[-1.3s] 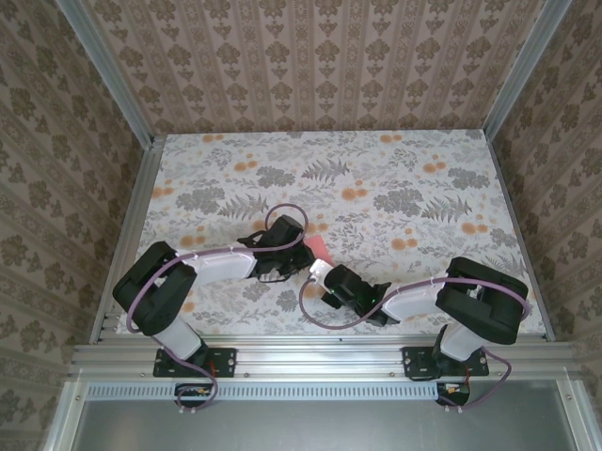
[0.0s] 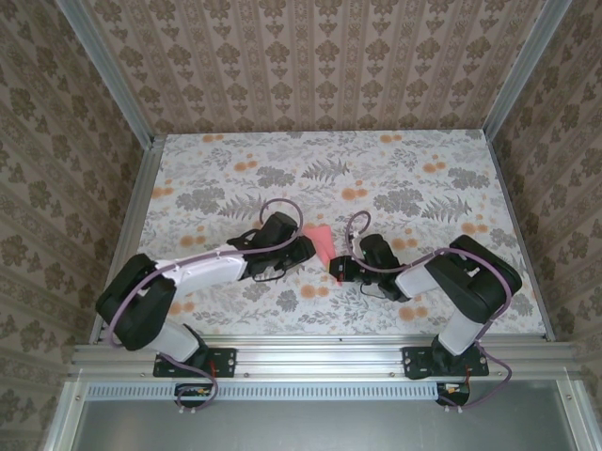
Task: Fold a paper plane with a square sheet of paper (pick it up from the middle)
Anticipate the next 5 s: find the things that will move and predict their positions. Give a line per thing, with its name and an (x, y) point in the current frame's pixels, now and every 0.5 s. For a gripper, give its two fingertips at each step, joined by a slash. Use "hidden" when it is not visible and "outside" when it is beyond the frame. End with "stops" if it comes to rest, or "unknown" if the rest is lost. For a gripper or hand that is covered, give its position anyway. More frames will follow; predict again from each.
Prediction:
robot's left gripper: (299, 256)/(310, 250) (313, 250)/(323, 244) (320, 245)/(329, 241) (325, 244)/(333, 240) (326, 243)/(335, 239) (319, 235)/(331, 230) (327, 246)/(339, 242) (331, 245)/(342, 242) stops
robot's right gripper: (328, 266)/(328, 266) (331, 265)/(331, 265) (331, 264)/(332, 265) (328, 264)/(333, 265) (337, 267)/(337, 267) (327, 262)/(327, 262) (332, 265)/(332, 265) (332, 262)/(336, 264) (333, 265)/(342, 265) stops

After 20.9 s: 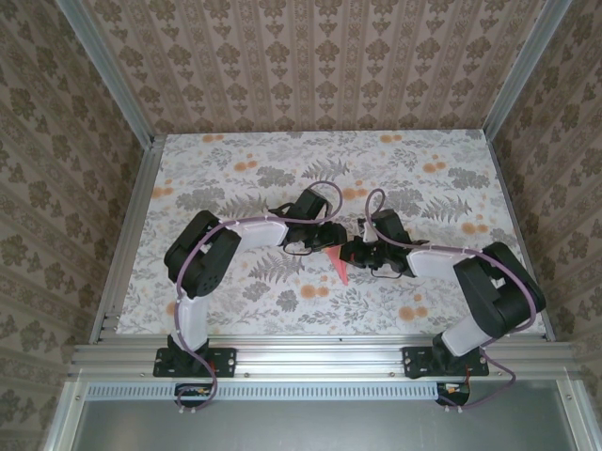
robot's left gripper: (332, 244)/(344, 241) (331, 244)/(344, 240) (328, 225)/(341, 222) (325, 232)/(334, 230) (323, 236)/(333, 233) (322, 236)/(332, 233) (317, 229)/(327, 226) (303, 216)/(313, 212) (311, 210)/(321, 207) (320, 239)/(332, 238) (322, 236)/(333, 234)
robot's right gripper: (338, 256)/(338, 256) (338, 261)/(338, 261) (337, 261)/(337, 261) (336, 260)/(337, 261) (336, 260)/(337, 261) (336, 261)/(337, 261) (337, 261)/(337, 261) (336, 261)/(337, 261) (337, 264)/(337, 264) (337, 278)/(338, 279) (341, 267)/(342, 267)

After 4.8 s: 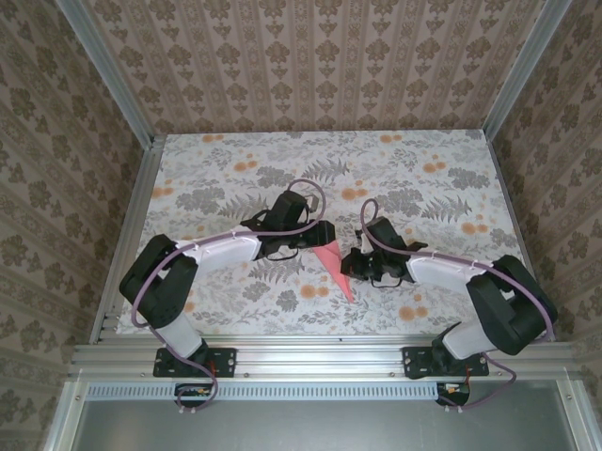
robot's left gripper: (321, 236)/(333, 234) (321, 237)/(331, 235) (310, 239)/(321, 237) (304, 240)/(315, 238) (315, 241)/(326, 239) (324, 244)/(335, 242) (326, 249)/(335, 248) stops

